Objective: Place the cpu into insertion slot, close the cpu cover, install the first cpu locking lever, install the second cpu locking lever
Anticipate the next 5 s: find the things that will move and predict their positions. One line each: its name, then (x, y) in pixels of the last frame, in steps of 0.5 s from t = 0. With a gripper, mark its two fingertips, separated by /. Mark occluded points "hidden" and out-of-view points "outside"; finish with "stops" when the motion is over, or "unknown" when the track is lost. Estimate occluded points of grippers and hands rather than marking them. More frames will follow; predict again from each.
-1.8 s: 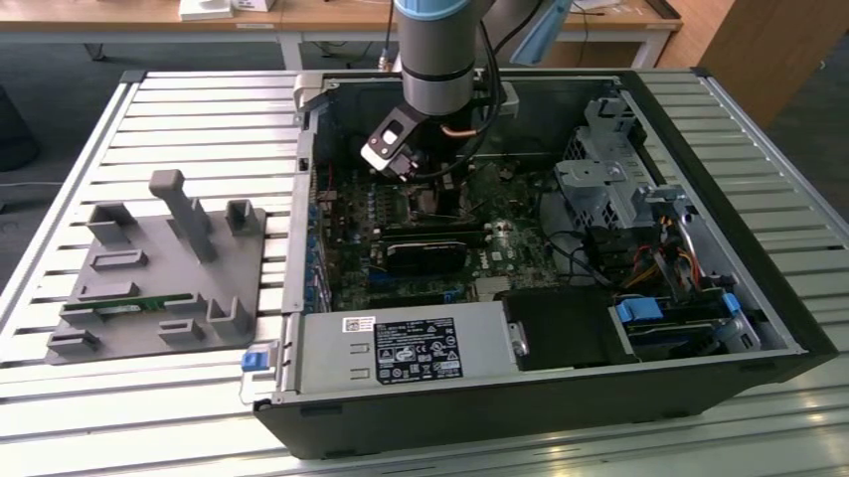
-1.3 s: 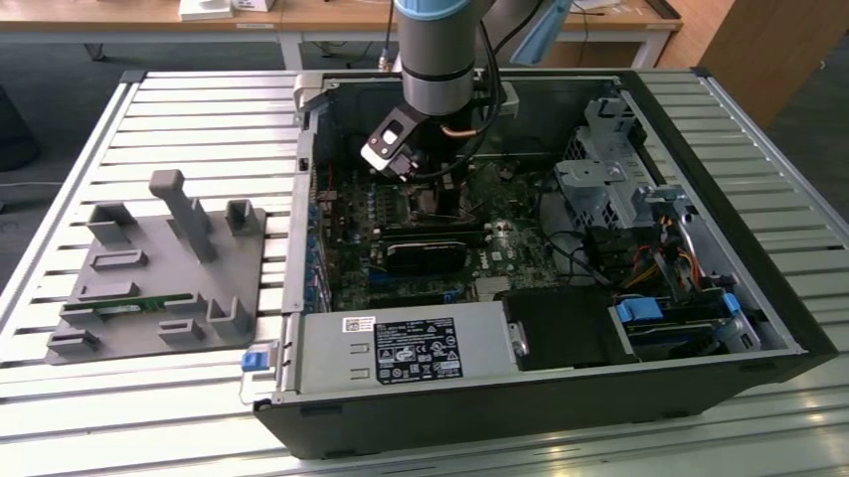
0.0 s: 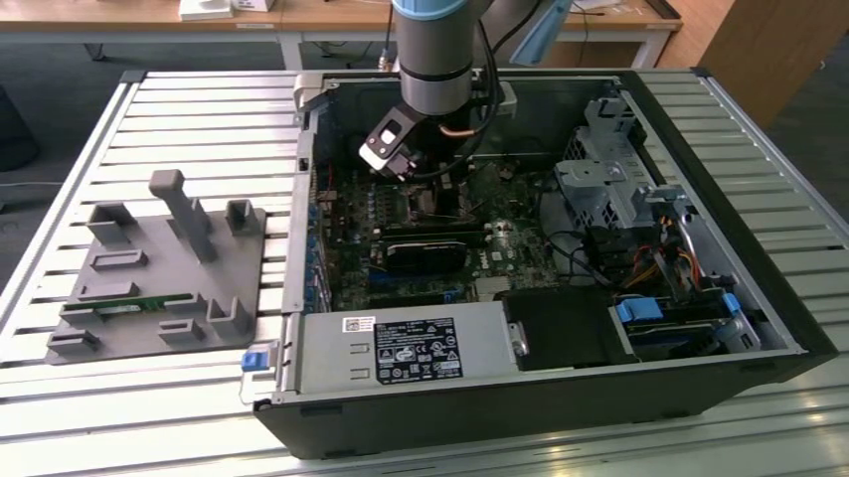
gripper: (442, 226)/(436, 199) (442, 226)/(436, 199) (442, 224)/(436, 197) (442, 220)/(436, 194) (442, 215)/(438, 197) (440, 209)/(438, 201) (439, 204)/(439, 203) (439, 203)/(439, 202) (439, 201)/(439, 201) (439, 198)/(439, 198) (440, 192)/(440, 192)

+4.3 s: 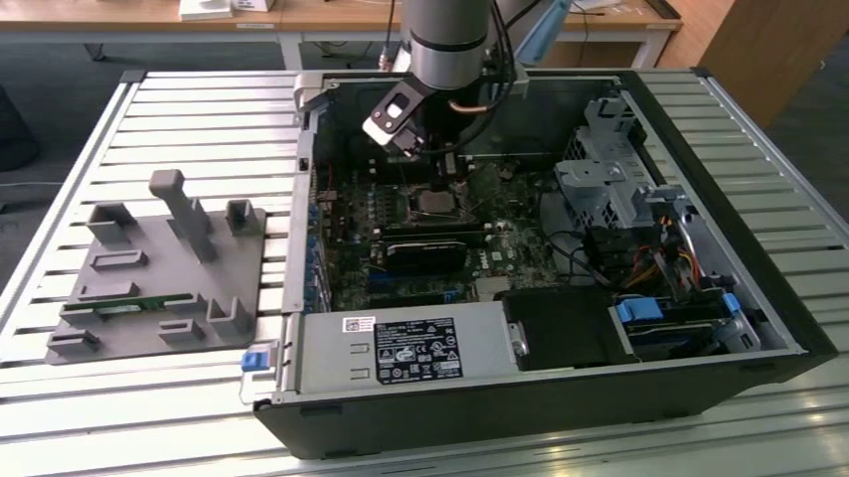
gripper: (439, 200)/(439, 199) (440, 195)/(440, 195) (440, 188)/(440, 188) (441, 180)/(440, 179) (441, 181)/(441, 181) (442, 184)/(441, 183) (442, 181)/(442, 180) (446, 181)/(446, 180) (453, 181)/(453, 180) (461, 180)/(461, 180) (469, 180)/(468, 180)

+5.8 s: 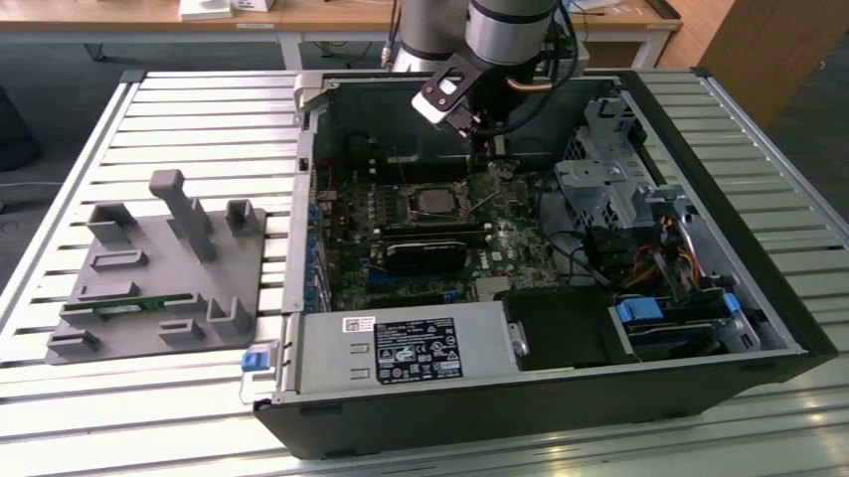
gripper: (478, 180)/(478, 180) (483, 179)/(483, 179) (488, 178)/(488, 178) (492, 177)/(492, 177) (496, 177)/(496, 177) (500, 177)/(500, 177) (506, 177)/(505, 177) (510, 178)/(510, 177) stops

